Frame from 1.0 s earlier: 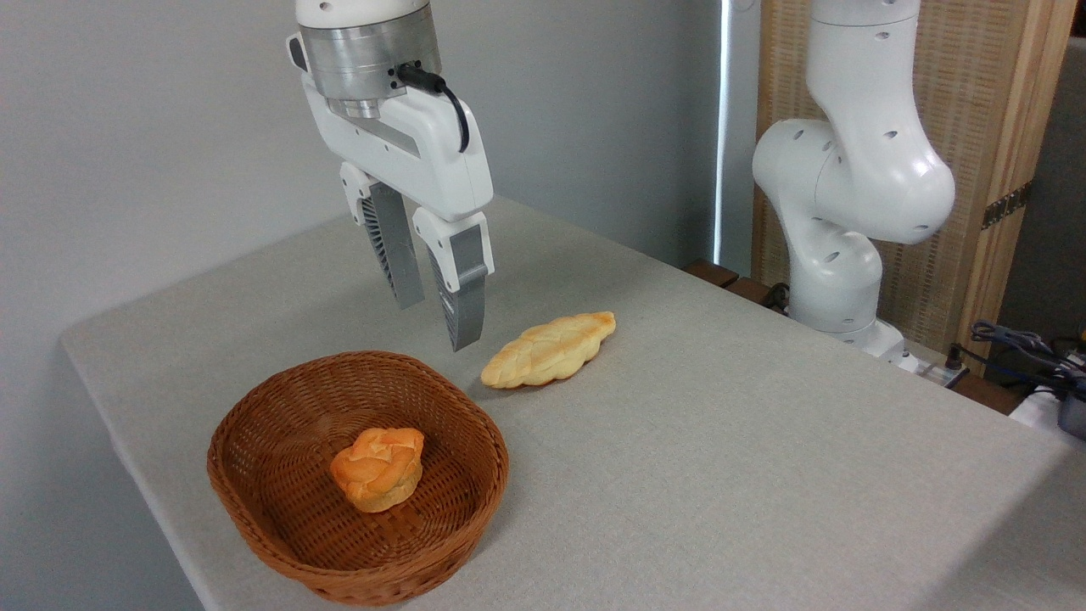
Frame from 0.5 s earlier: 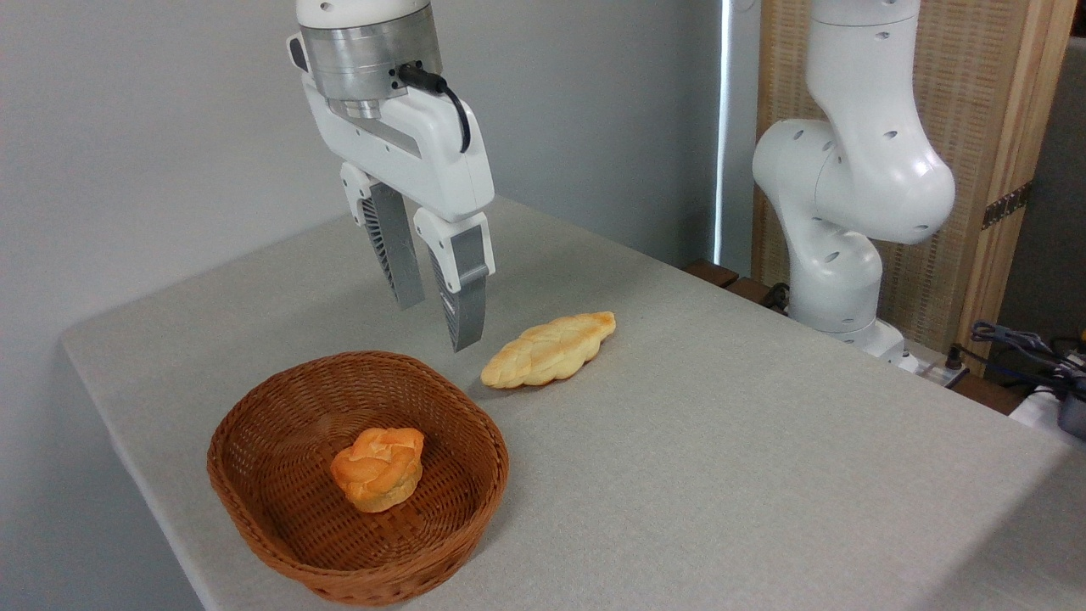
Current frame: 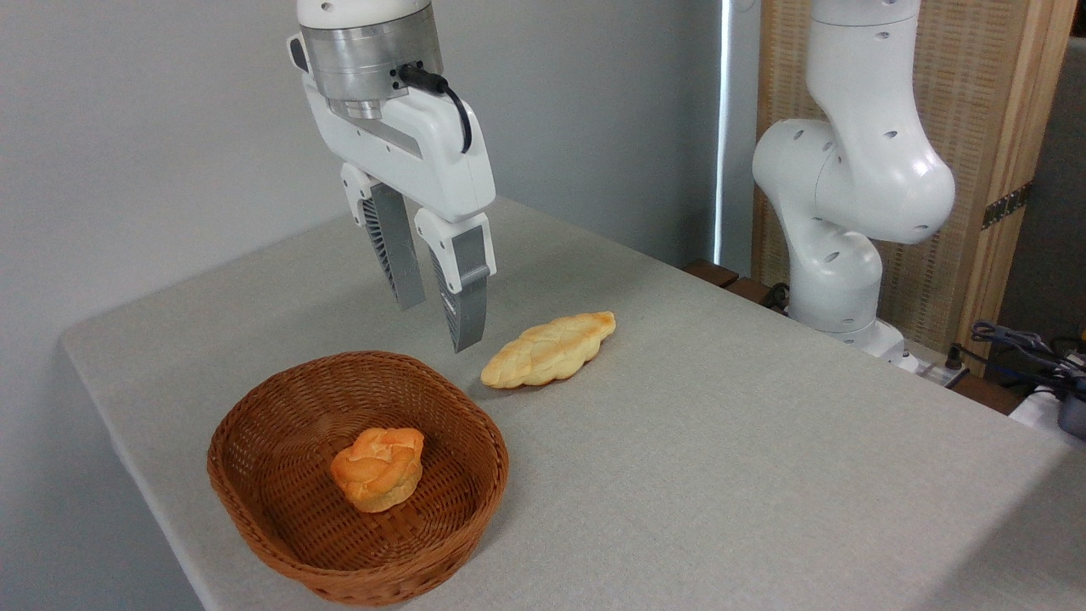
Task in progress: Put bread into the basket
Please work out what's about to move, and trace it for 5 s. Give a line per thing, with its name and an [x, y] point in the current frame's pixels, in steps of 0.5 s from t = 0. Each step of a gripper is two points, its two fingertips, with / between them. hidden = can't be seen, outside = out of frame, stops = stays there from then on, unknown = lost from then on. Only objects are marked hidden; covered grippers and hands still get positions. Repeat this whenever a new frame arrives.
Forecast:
robot gripper: [411, 307]/[467, 348] [423, 306]/[478, 348] [440, 302]/[492, 344] [461, 297]/[509, 339] [483, 313]/[525, 353] [499, 324]/[537, 363] [504, 333]/[540, 370] [515, 337]/[550, 374] [519, 339]/[557, 377] [524, 343]/[558, 377] [541, 351]/[563, 372]

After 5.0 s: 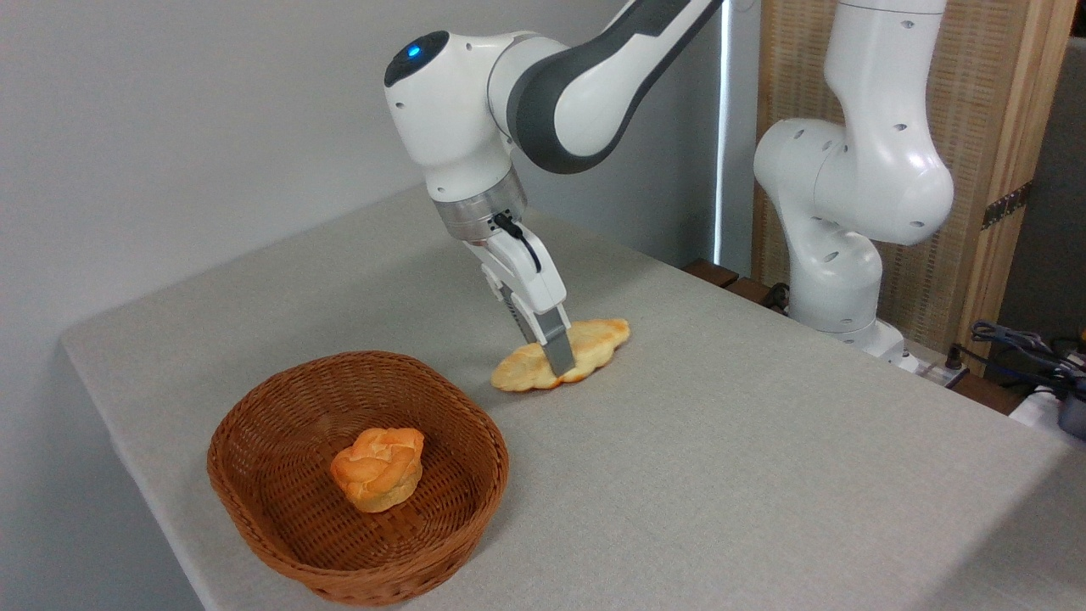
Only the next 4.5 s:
long braided bread: [562, 355] [556, 338] [457, 319] [386, 321] [354, 326] [345, 345] [329, 395] [322, 414] stops
robot gripper: [541, 351]/[563, 372] [534, 333]/[556, 353] [436, 313]/[460, 333] [366, 317]/[391, 340] [334, 319]/[363, 348] [326, 309]/[367, 348] [324, 304]/[375, 348] [346, 292]/[401, 336] [385, 275]/[439, 316] [416, 261]/[470, 300]

